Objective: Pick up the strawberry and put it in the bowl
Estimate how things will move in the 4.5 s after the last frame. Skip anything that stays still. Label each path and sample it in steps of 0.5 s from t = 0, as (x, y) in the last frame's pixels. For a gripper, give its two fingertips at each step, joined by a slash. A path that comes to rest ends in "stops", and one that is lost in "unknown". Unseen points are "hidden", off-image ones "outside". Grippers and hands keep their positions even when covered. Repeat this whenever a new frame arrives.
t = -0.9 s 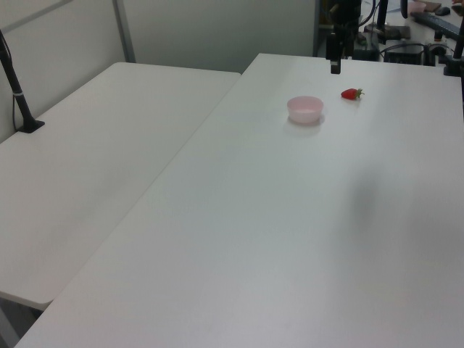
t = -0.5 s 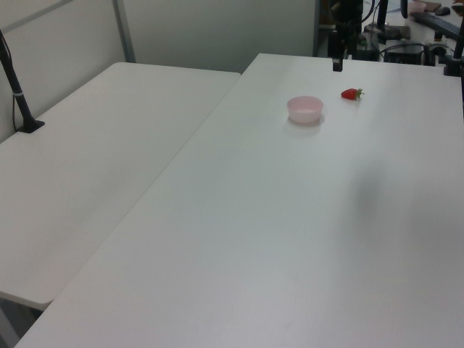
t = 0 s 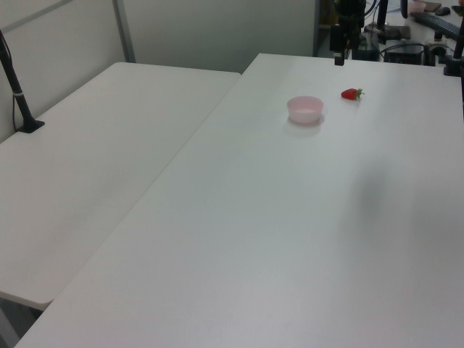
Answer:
red strawberry: (352, 94) (352, 94) (352, 94) (352, 94) (352, 94) (351, 94) (341, 85) (320, 88) (303, 109) (302, 111)
gripper: (354, 50)/(340, 65) (357, 47)/(342, 62) (362, 43)/(346, 56) (362, 59)/(350, 72) (356, 76)/(346, 89) (355, 91)/(345, 102) (345, 88)/(338, 93) (320, 86)/(312, 90) (312, 86)/(296, 94) (311, 73)/(296, 83)

